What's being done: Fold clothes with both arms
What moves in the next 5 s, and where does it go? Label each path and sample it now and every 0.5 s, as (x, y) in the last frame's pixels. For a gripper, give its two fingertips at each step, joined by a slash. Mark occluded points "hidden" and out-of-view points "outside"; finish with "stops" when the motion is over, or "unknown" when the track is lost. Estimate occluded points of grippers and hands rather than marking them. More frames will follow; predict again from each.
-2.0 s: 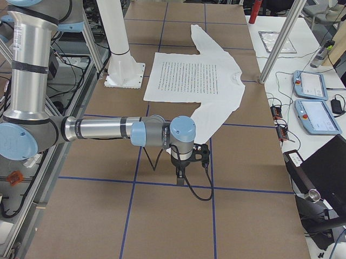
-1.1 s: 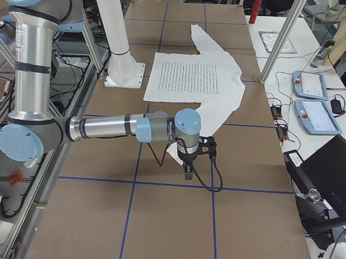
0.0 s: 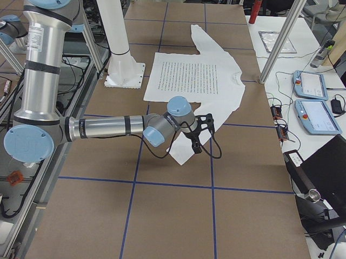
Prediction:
white long-sleeved printed shirt: (201, 86) (201, 86) (201, 86) (201, 86) (201, 86) (201, 86) (201, 86) (201, 85) (200, 81) (200, 78) (199, 75)
robot's right gripper: (198, 135)/(199, 151) (191, 141)/(190, 153) (189, 152)/(188, 162) (185, 155)/(185, 164) (183, 157)/(183, 164) (183, 158)/(183, 164) (183, 161)/(183, 161) (195, 144)/(195, 144) (218, 104)/(218, 104) (225, 70)/(225, 71) (231, 49)/(231, 50)

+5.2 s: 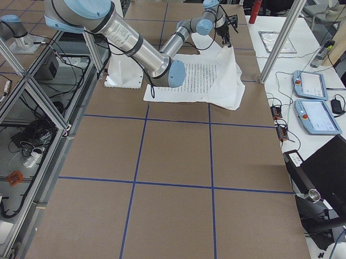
robot's left gripper: outside outside outside outside outside/(195, 1) (197, 12)/(194, 16) (195, 21)/(194, 25) (195, 24)/(194, 27) (194, 26)/(192, 29) (193, 26)/(192, 29) (193, 28)/(193, 28)
robot's right gripper: (230, 47)/(230, 47) (220, 42)/(219, 44) (218, 36)/(217, 44) (229, 44)/(228, 52) (235, 63)/(238, 74) (229, 84)/(234, 96) (227, 86)/(232, 99) (227, 87)/(232, 100) stops

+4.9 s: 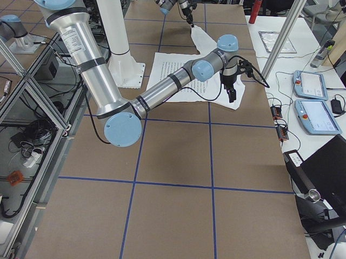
robot's left gripper: (193, 28)/(193, 29) (196, 28)/(195, 28) (204, 32)/(204, 32) (215, 34)/(215, 34) (221, 39)/(221, 39) (215, 57)/(215, 57) (202, 72)/(201, 73) (204, 65)/(201, 69) (214, 43)/(208, 48) (217, 33)/(210, 37) (216, 32)/(209, 36)
robot's right gripper: (226, 90)/(231, 102) (225, 90)/(230, 103) (224, 92)/(229, 105) (224, 93)/(228, 106) (224, 94)/(228, 106) (223, 94)/(228, 107) (223, 94)/(227, 107) (219, 88)/(223, 100) (213, 76)/(216, 86) (212, 70)/(213, 77) (208, 73)/(210, 79)

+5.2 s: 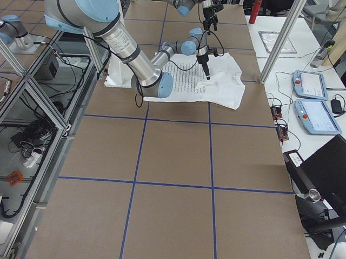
robot's left gripper: (215, 32)/(209, 36) (215, 32)/(209, 36) (215, 32)/(209, 36) (215, 32)/(209, 36) (210, 34)/(205, 37) (189, 37)/(185, 40) (171, 44)/(169, 48) (161, 48)/(159, 53) (159, 51)/(158, 54) (158, 53)/(157, 56) (158, 55)/(158, 57)
robot's right gripper: (207, 75)/(209, 80) (205, 81)/(207, 85) (208, 88)/(212, 90) (219, 93)/(225, 96) (213, 83)/(218, 90) (189, 82)/(189, 92) (167, 83)/(165, 93) (164, 83)/(163, 93) stops

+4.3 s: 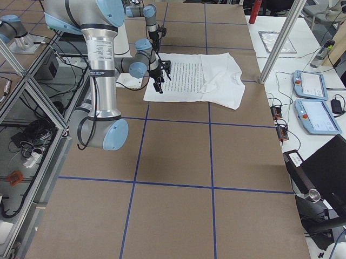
white long-sleeved printed shirt: (196, 79) (196, 79) (196, 79) (196, 79) (196, 79) (196, 79) (196, 79) (196, 79) (194, 77) (192, 75) (189, 73)
robot's left gripper: (158, 52)/(157, 55) (158, 55)/(157, 57) (158, 55)/(158, 55) (158, 52)/(158, 52) (158, 51)/(158, 51) (159, 50)/(159, 50) (160, 50)/(160, 50) (161, 49)/(161, 49) (161, 49)/(161, 49) (161, 49)/(161, 49) (154, 35)/(154, 35)
robot's right gripper: (163, 83)/(162, 93) (163, 83)/(162, 93) (163, 83)/(161, 93) (159, 84)/(157, 94) (155, 90)/(154, 99) (152, 93)/(151, 101) (149, 96)/(148, 102) (147, 97)/(147, 102) (147, 98)/(146, 101) (147, 95)/(147, 96) (144, 82)/(144, 82)

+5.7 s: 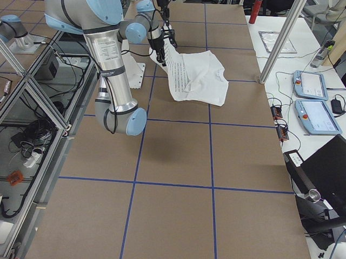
white long-sleeved printed shirt: (194, 72) (197, 74) (200, 77) (203, 79) (203, 79) (203, 79) (203, 79) (203, 79) (203, 77) (203, 75) (202, 72)
robot's left gripper: (169, 27)/(169, 27) (195, 26)/(195, 26) (210, 35)/(210, 36) (215, 47)/(215, 47) (214, 52)/(214, 52) (211, 46)/(209, 50) (196, 44)/(193, 48) (186, 51)/(183, 56) (183, 55)/(181, 59) (184, 56)/(184, 56) (198, 45)/(198, 46)
robot's right gripper: (166, 66)/(166, 66) (194, 67)/(194, 67) (217, 74)/(217, 75) (224, 86)/(224, 86) (223, 90)/(223, 90) (223, 81)/(224, 89) (219, 82)/(221, 91) stops

